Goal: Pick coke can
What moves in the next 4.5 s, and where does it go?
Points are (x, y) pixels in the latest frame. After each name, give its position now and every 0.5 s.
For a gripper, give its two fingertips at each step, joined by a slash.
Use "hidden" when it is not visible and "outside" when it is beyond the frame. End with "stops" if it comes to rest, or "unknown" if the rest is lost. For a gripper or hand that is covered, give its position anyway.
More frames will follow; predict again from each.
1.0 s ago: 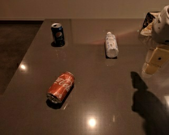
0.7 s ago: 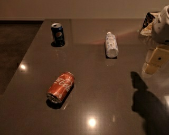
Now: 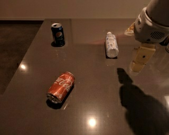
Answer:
red Coca-Cola can: (61, 88) (61, 88) (61, 88) (61, 88) (61, 88) (61, 88) (61, 88) (62, 85) (65, 76) (67, 68)
robot gripper: (125, 33)/(133, 74) (105, 39)/(121, 76) (84, 46)/(109, 80) (70, 53)/(99, 84) (58, 61)/(90, 90) (52, 71)/(83, 96) (51, 80)/(74, 98) (57, 80)/(70, 92) (61, 70)/(73, 83) (64, 62)/(75, 75)

